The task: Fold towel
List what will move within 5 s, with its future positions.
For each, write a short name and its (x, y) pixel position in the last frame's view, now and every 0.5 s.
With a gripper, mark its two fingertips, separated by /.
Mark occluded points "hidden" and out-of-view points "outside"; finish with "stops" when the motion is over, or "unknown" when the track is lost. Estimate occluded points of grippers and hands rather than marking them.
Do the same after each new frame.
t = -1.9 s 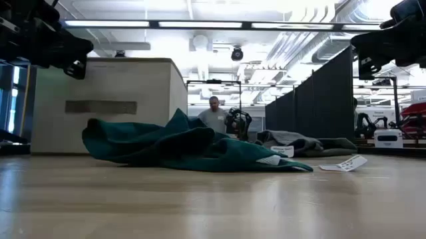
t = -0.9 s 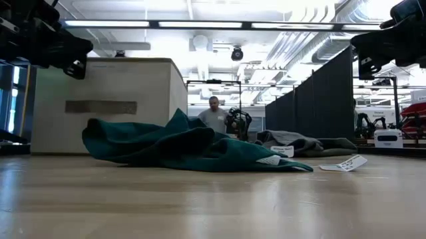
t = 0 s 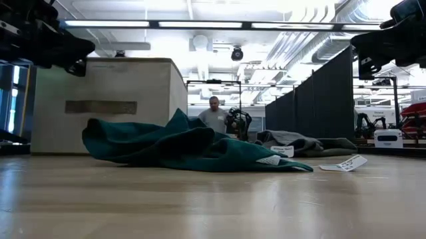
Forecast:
left gripper: (95, 46)/(90, 50) (99, 20)/(93, 25) outside outside outside outside outside outside outside (38, 30)/(68, 16) (39, 30)/(69, 16)
right gripper: (351, 40)/(355, 46) (343, 42)/(349, 47) outside outside outside outside outside (290, 49)/(316, 42) (281, 107)/(296, 103) (273, 145)/(279, 145) (272, 105)/(276, 105)

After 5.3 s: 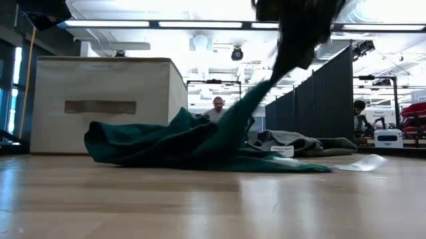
dark green towel: (196, 142) (283, 94) (265, 76) (223, 66) (303, 80) (254, 82) (252, 83) (251, 83) stops
left gripper: (40, 30)/(70, 17) (45, 31)/(77, 20) (50, 38)/(76, 26) (53, 46)/(72, 32) (53, 46)/(73, 32) (60, 58)/(102, 54) (113, 117)/(136, 96) (168, 133)/(191, 110) (176, 141)/(203, 124) (163, 150)/(188, 139) (177, 147)/(197, 139)

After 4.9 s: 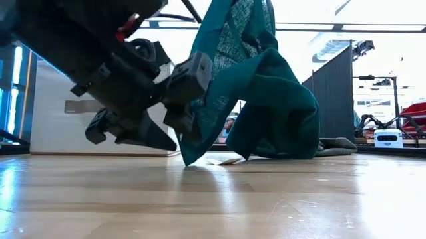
dark green towel: (248, 85) (249, 82) (260, 67) (247, 55) (224, 42) (214, 66) (213, 89) (260, 73) (246, 37) (233, 86) (244, 73)
left gripper: (176, 148)/(198, 139) (184, 142)/(191, 138) outside outside outside outside outside outside outside outside outside

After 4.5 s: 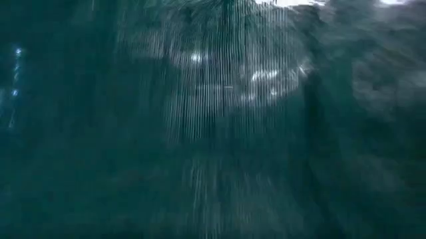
dark green towel: (233, 86) (244, 73) (254, 59) (248, 43) (220, 82) (237, 104) (254, 118) (258, 129) (260, 134) (260, 137) (257, 150)
left gripper: outside outside outside outside outside outside outside (96, 53)/(100, 51) (71, 80)/(76, 78) (37, 73)/(43, 71) (38, 74)/(44, 72)

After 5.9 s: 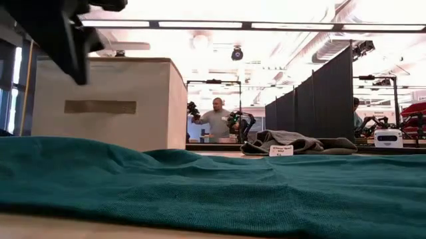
dark green towel: (250, 186) (250, 186) (246, 186) (228, 185) (207, 184) (224, 185) (251, 186) (254, 185) (253, 185) (258, 185) (266, 186)
left gripper: (79, 84)/(85, 83) (84, 129)/(92, 129) (77, 152)/(85, 152) (68, 144)/(76, 143) (60, 130)/(67, 128) (68, 142)/(75, 140) (81, 160)/(87, 159) (57, 166)/(64, 164) (65, 165)/(73, 163) (62, 160)/(70, 158) (45, 154)/(52, 150)

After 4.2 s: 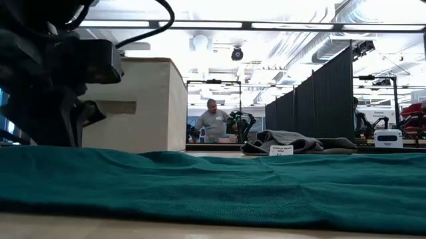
dark green towel: (253, 185) (261, 186) (270, 186) (273, 186) (277, 186) stops
left gripper: (73, 164)/(80, 163) (55, 158)/(63, 155) (38, 151)/(45, 147) (55, 154)/(63, 151) (73, 137)/(80, 135) (109, 110)/(115, 108) (132, 108)/(137, 106) (132, 114)/(138, 112) (121, 118)/(127, 116) (102, 122)/(108, 120) (99, 122)/(106, 120)

